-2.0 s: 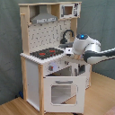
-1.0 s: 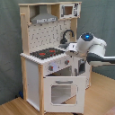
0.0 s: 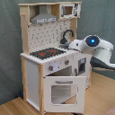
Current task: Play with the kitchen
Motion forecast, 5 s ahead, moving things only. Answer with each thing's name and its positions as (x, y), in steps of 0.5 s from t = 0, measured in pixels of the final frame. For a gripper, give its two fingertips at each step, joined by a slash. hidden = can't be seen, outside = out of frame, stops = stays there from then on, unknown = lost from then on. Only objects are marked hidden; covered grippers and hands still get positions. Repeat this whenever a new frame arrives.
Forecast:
white robot gripper: (68, 48)/(78, 49) (67, 48)/(77, 48) (66, 52)/(76, 51) (64, 54)/(75, 53) (62, 56)/(73, 56) (61, 63)/(74, 62) (60, 74)/(72, 72) (59, 83)/(71, 80) (61, 85)/(71, 82) (62, 87)/(70, 85) (63, 88)/(70, 87)

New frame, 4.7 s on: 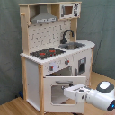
white robot gripper: (62, 87)/(70, 85) (63, 88)/(70, 88) (63, 87)/(70, 89) (64, 86)/(70, 90) (65, 86)/(71, 92) (67, 85)/(72, 93) (70, 85)/(74, 94) (73, 85)/(75, 94) (74, 82)/(76, 92) (77, 80)/(78, 90) (78, 79)/(79, 88)

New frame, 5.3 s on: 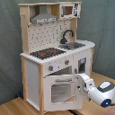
white oven door with window and gray handle: (64, 93) (62, 92) (61, 90) (59, 89) (58, 88) stops
white robot gripper: (77, 77)/(78, 87) (74, 76)/(76, 85) (71, 74)/(73, 83) (68, 72)/(70, 82) (67, 71)/(68, 81) (69, 69)/(70, 78) (70, 66)/(72, 75) (70, 64)/(73, 73) (71, 64)/(74, 72) (70, 65)/(75, 72) (70, 65)/(76, 71)

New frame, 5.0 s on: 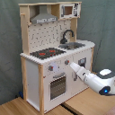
white robot gripper: (70, 65)/(76, 71) (69, 66)/(77, 70) (68, 66)/(77, 69) (69, 67)/(79, 68) (70, 68)/(80, 67) (70, 69)/(80, 66) (70, 67)/(80, 64) (71, 68)/(80, 64) (69, 66)/(78, 63) (67, 65)/(76, 61) (66, 64)/(75, 61)

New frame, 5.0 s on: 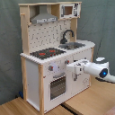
white robot gripper: (66, 64)/(75, 61) (66, 63)/(75, 61) (66, 64)/(74, 61) (64, 63)/(72, 61) (64, 63)/(70, 61) (64, 63)/(69, 61) (65, 62)/(69, 62) (65, 62)/(69, 62) (65, 62)/(69, 63) (65, 61)/(69, 63) (65, 61)/(69, 64)

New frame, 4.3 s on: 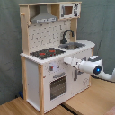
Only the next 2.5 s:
white robot gripper: (65, 61)/(68, 63) (65, 61)/(69, 64) (65, 61)/(69, 65) (65, 61)/(70, 66) (66, 62)/(71, 66) (66, 62)/(73, 66)

